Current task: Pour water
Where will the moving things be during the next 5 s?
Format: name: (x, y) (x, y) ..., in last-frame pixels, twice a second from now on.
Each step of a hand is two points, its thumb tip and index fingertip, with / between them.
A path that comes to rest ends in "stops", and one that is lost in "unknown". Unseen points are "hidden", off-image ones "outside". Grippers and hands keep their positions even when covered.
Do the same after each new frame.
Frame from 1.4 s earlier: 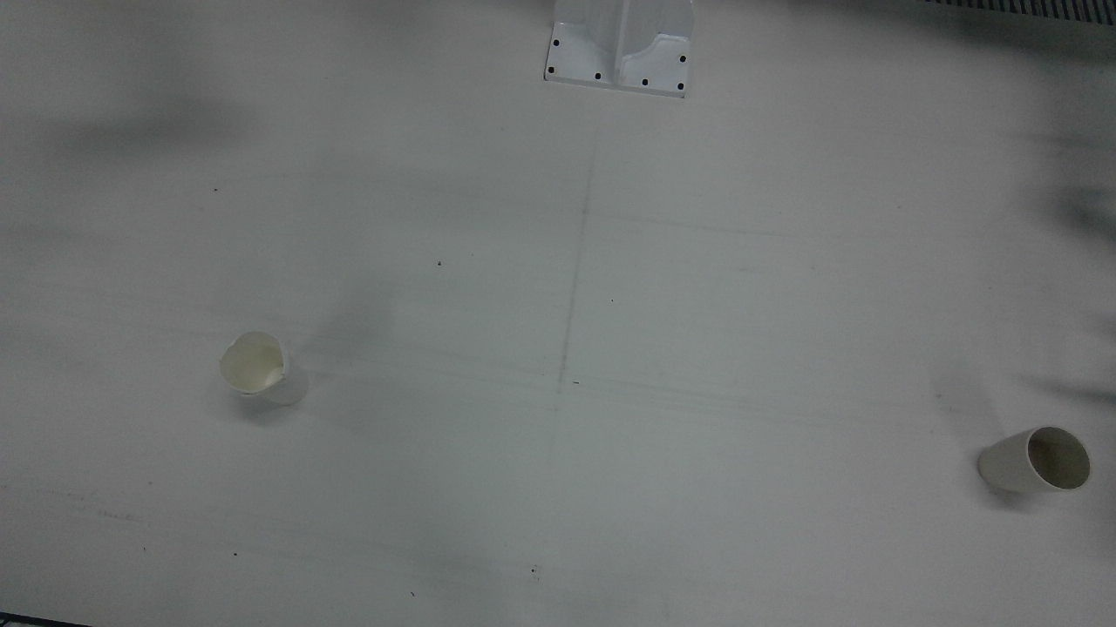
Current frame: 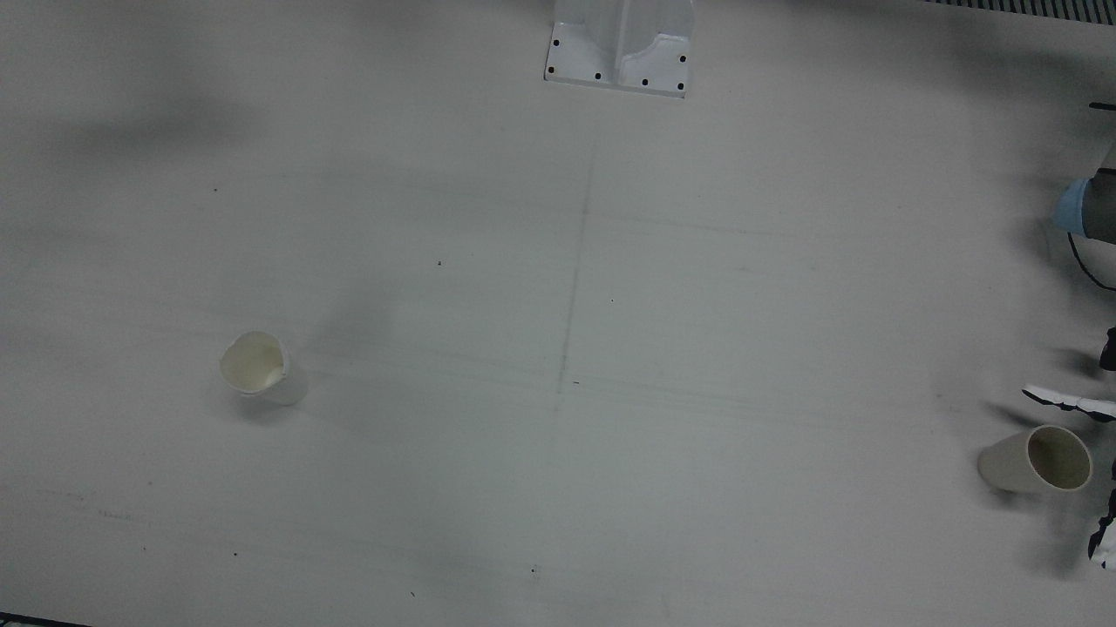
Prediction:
grey-beige cup: (1034, 462) (1034, 462) (1032, 461) (1030, 460) (1034, 452) (1046, 445) (1069, 448) (1088, 451) hidden hidden hidden
left robot hand: outside outside outside outside outside outside outside outside outside (214, 286)/(68, 420) (230, 293)/(95, 422)
right robot hand: (1024, 390)/(1093, 557) (1006, 390)/(1062, 540) (992, 400)/(1042, 533) (980, 411)/(1025, 529) (983, 423)/(1024, 499) (996, 432)/(1031, 473) (1019, 434)/(1044, 476) (1038, 435)/(1055, 479) outside outside outside

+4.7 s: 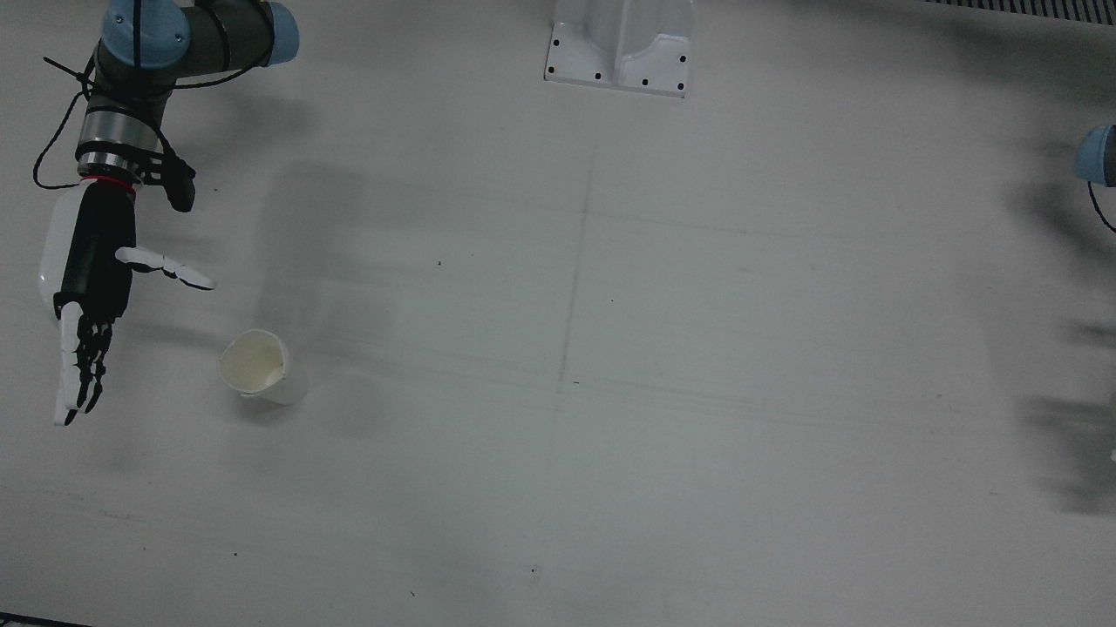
white paper cup stack: (263, 369) (263, 369) (263, 369) (263, 369) (263, 369) (267, 358) (271, 344) (268, 330) (253, 316) (239, 302) (270, 300)
grey-beige cup: hidden hidden hidden hidden hidden hidden hidden hidden hidden (905, 371) (811, 342)
left robot hand: (214, 286)/(68, 420) (239, 298)/(112, 423) (264, 310)/(155, 426) (285, 321)/(182, 436) (306, 332)/(207, 447) (317, 332)/(238, 420) (326, 329)/(269, 382) (329, 321)/(281, 354) (323, 306)/(266, 339) (317, 291)/(252, 324) (349, 289)/(283, 321)
right robot hand: outside outside outside outside outside outside outside outside outside (858, 347)/(872, 401) (770, 316)/(774, 369)

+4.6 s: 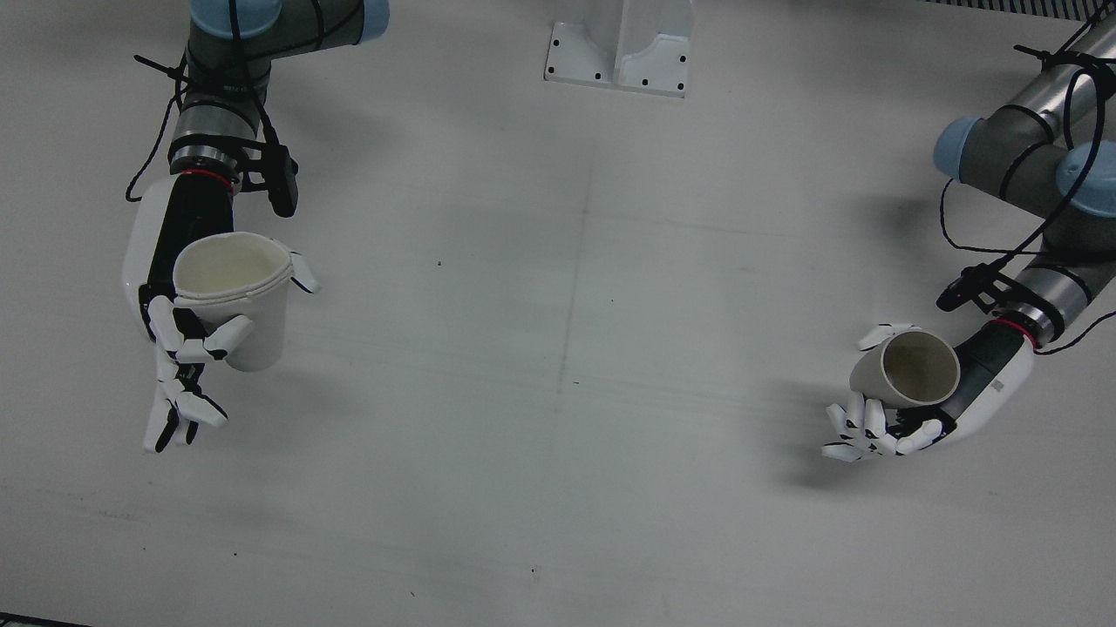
white paper cup stack: (237, 300) (276, 300) (335, 287) (408, 265) (468, 248) (486, 245) (493, 233) (492, 215) (490, 197) (394, 217) (273, 246)
grey-beige cup: (905, 371) (795, 336) (728, 308) (691, 284) (662, 266) (659, 264) (651, 258) (641, 250) (630, 242) (773, 301) (958, 378)
left robot hand: (316, 289)/(249, 322) (355, 289)/(289, 321) (409, 287)/(351, 306) (472, 283)/(428, 283) (518, 277)/(495, 268) (510, 263)/(527, 281) (506, 248)/(541, 275) (503, 233)/(541, 258) (501, 218)/(541, 241) (425, 239)/(434, 259) (329, 271)/(298, 288)
right robot hand: (858, 347)/(872, 401) (754, 311)/(757, 363) (696, 285)/(687, 333) (669, 267)/(649, 308) (648, 252)/(620, 289) (645, 251)/(617, 286) (638, 247)/(610, 280) (629, 240)/(601, 272) (619, 233)/(591, 263) (744, 286)/(738, 327) (906, 356)/(926, 411)

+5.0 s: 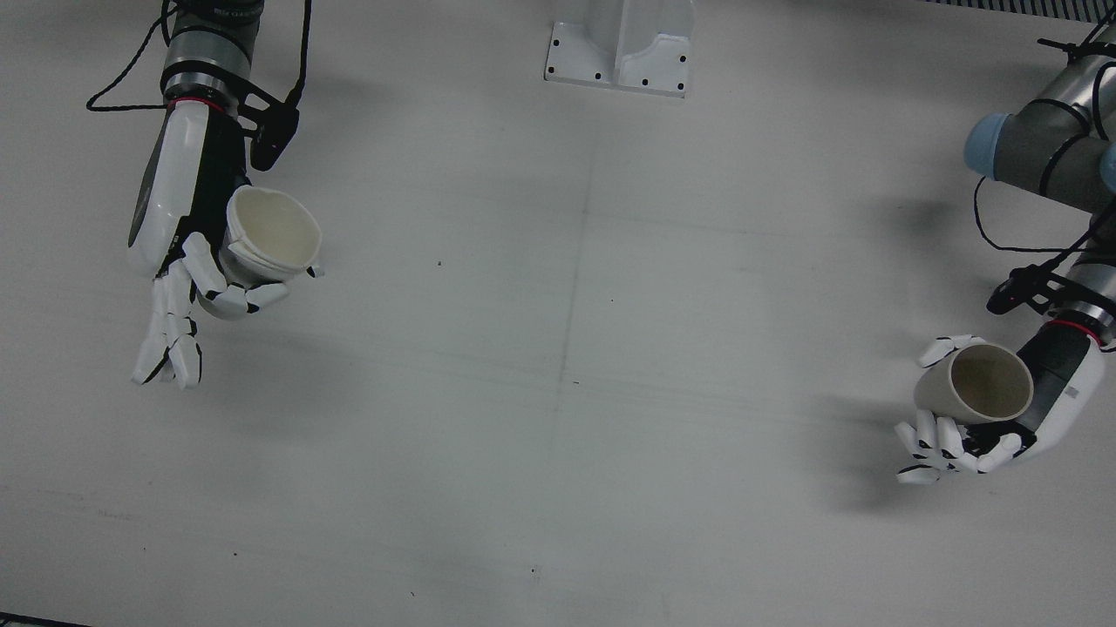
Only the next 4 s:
white paper cup stack: (262, 249) (205, 362) (148, 475) (101, 568) stops
left robot hand: (321, 273)/(286, 291) (276, 282)/(223, 325) (230, 291)/(161, 359) (195, 297)/(111, 386) (202, 293)/(119, 383) (210, 290)/(126, 380) (216, 288)/(133, 377) (221, 289)/(139, 376) (223, 289)/(142, 376)

